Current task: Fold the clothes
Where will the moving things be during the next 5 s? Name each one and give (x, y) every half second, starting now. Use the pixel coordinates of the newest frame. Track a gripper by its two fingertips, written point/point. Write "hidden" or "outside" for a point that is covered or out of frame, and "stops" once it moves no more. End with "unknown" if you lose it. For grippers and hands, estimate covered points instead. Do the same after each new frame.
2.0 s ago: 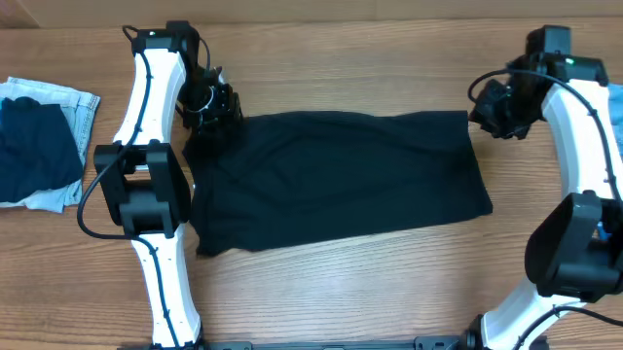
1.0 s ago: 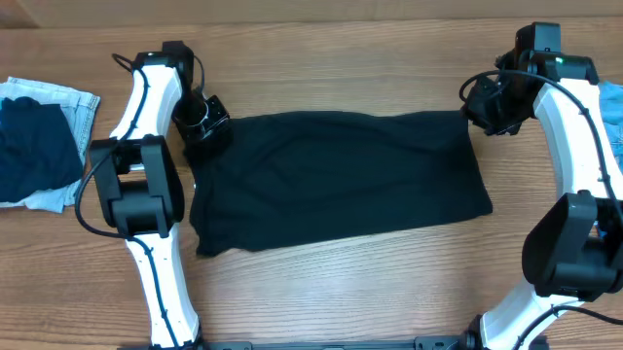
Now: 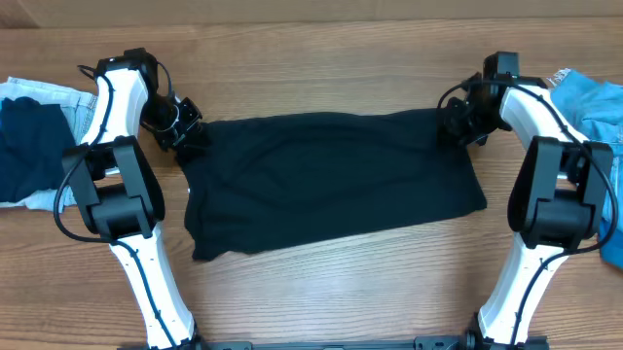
robot's left gripper: (205, 148)/(210, 143) (199, 153)/(200, 152) (173, 159)/(180, 148) (189, 130)/(202, 125) (233, 145)/(254, 152) (245, 161)/(262, 171) (243, 156)/(245, 158) (269, 180)/(277, 184) (252, 180)/(271, 184) (246, 204)/(265, 205) (246, 205)/(266, 205)
robot's right gripper: (438, 133)/(440, 134) (448, 124)/(448, 124) (448, 124)/(448, 124) (443, 122)/(458, 131) (447, 125)/(466, 137) (442, 125)/(467, 140) (442, 125)/(467, 140) (442, 125)/(467, 140) (442, 125)/(467, 140) (440, 142)/(462, 154) (444, 142)/(457, 151)

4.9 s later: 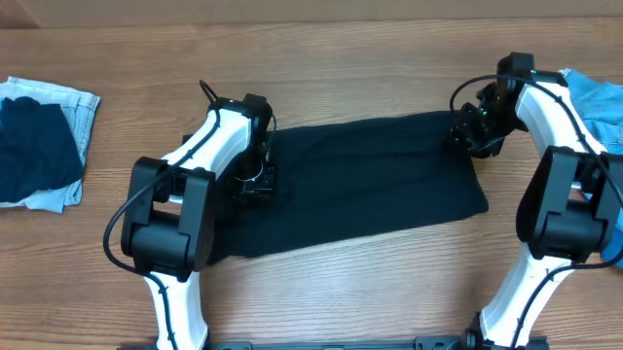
black shirt: (327, 186) (327, 186) (329, 186) (329, 186) (329, 187) (329, 188) (329, 188) (329, 188) (329, 188) (350, 182) (350, 182)
robot's left gripper: (246, 205)/(265, 205) (245, 205)/(266, 205) (245, 205)/(267, 205) (245, 205)/(268, 205) (242, 215)/(265, 215) (242, 218)/(265, 218) (244, 218)/(263, 218) (245, 213)/(266, 213) (243, 220)/(262, 220) (236, 191)/(255, 190) (260, 167)/(260, 167)
robot's right gripper: (443, 142)/(458, 151) (441, 147)/(455, 156) (470, 146)/(470, 146) (468, 133)/(480, 141) (439, 115)/(439, 115) (448, 118)/(448, 118) (461, 102)/(461, 102) (446, 142)/(446, 142) (453, 128)/(454, 128) (477, 132)/(477, 132) (476, 133)/(477, 133)

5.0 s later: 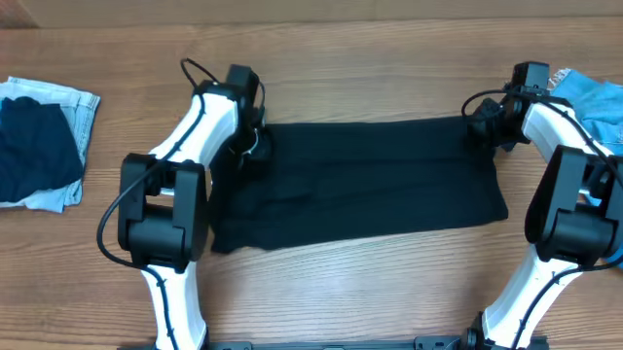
black shirt: (350, 182) (339, 189) (319, 185) stops
robot's left gripper: (260, 167)/(260, 167) (238, 189)/(238, 189) (223, 183)/(235, 179) (214, 127)/(232, 122) (249, 149)/(250, 149) (254, 133)/(258, 133) (223, 109)/(255, 107) (128, 103)/(159, 88) (63, 96)/(127, 67) (60, 105)/(128, 77) (60, 105)/(129, 77)
robot's right gripper: (476, 133)/(477, 133) (473, 129)/(474, 129) (469, 115)/(482, 123) (419, 134)/(433, 141) (360, 174)/(361, 174) (367, 184)/(370, 184) (379, 133)/(411, 135) (474, 113)/(509, 138) (450, 144)/(468, 158) (445, 143)/(465, 157) (444, 148)/(460, 158)

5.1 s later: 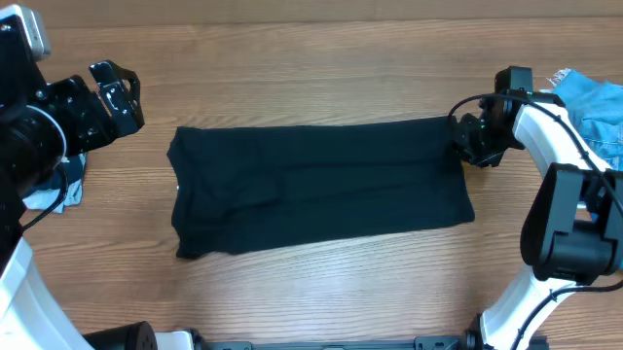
robot's right gripper: (447, 149)/(460, 157) (448, 163)/(450, 164) (458, 164)/(464, 167) (465, 170)/(477, 177) (461, 157)/(489, 185) (447, 164)/(469, 189) (441, 159)/(458, 179) (444, 154)/(457, 171) (439, 162)/(449, 177) (442, 172)/(446, 177) (444, 176)/(444, 176)

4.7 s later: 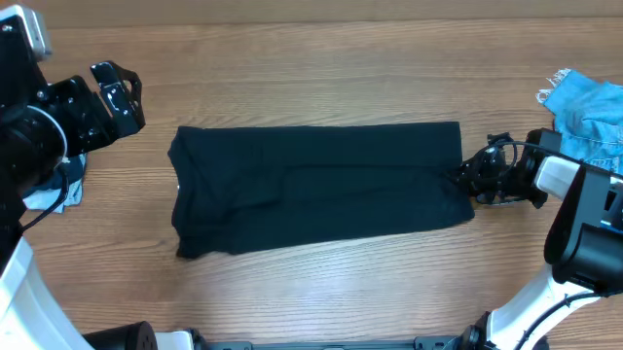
black shirt: (315, 184) (332, 184) (355, 180) (384, 173) (406, 169) (382, 175) (349, 177) (338, 178) stops
robot's right gripper: (444, 176)/(444, 177) (452, 177)/(452, 177) (493, 160)/(493, 160) (516, 143)/(516, 143) (543, 124)/(543, 124) (466, 125)/(466, 125) (360, 135)/(360, 135) (303, 167)/(303, 167) (271, 170)/(298, 162) (306, 175)/(324, 174) (281, 157)/(286, 156)

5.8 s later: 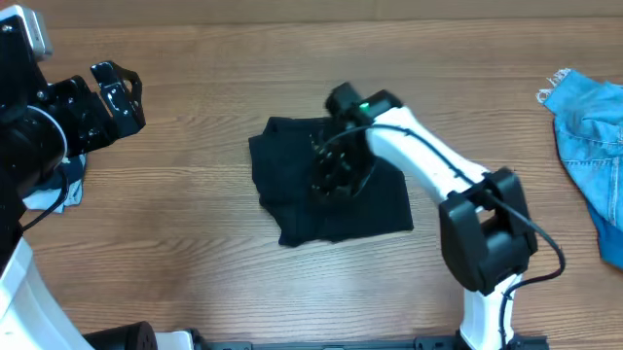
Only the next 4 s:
black shirt: (331, 179) (331, 179) (330, 179) (330, 180) (330, 180) (330, 180) (339, 179) (362, 177) (386, 175)
robot's right gripper: (307, 204)/(321, 204) (292, 205)/(296, 203) (281, 257)/(284, 255) (328, 136)/(360, 133) (402, 143)/(433, 158) (382, 166)/(402, 181) (384, 173)/(386, 174) (434, 173)/(434, 173) (439, 168)/(439, 168)

